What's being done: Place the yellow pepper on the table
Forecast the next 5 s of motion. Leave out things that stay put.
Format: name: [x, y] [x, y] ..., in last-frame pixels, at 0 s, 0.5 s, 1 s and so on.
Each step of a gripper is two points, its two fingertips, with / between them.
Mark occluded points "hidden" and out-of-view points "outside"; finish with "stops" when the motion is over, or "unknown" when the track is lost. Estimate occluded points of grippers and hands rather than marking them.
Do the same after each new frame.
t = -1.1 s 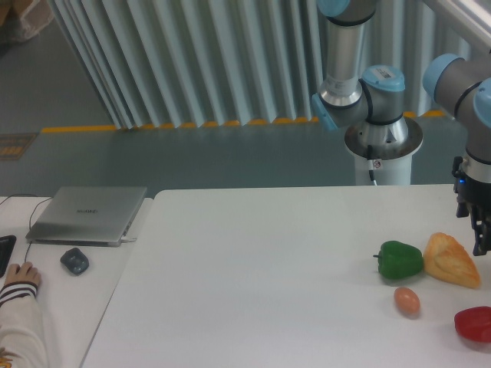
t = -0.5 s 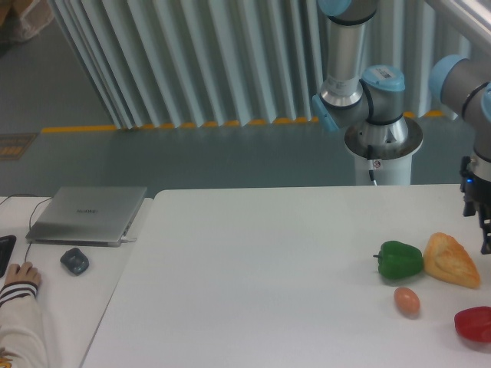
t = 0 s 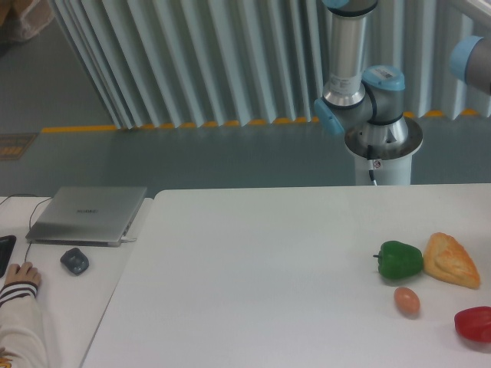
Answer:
yellow bell pepper: hidden hidden hidden hidden hidden hidden hidden hidden hidden [489, 271] [482, 280]

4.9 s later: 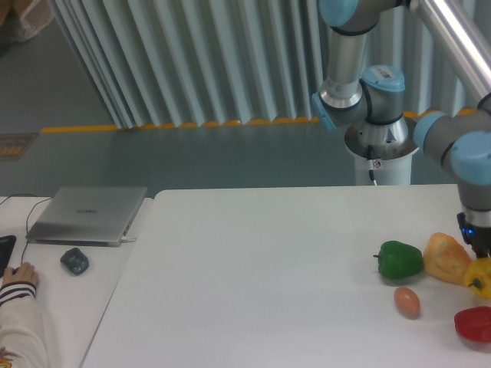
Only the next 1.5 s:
yellow bell pepper: [480, 278] [487, 291] stops
gripper: outside outside outside/[483, 244] outside/[475, 224]

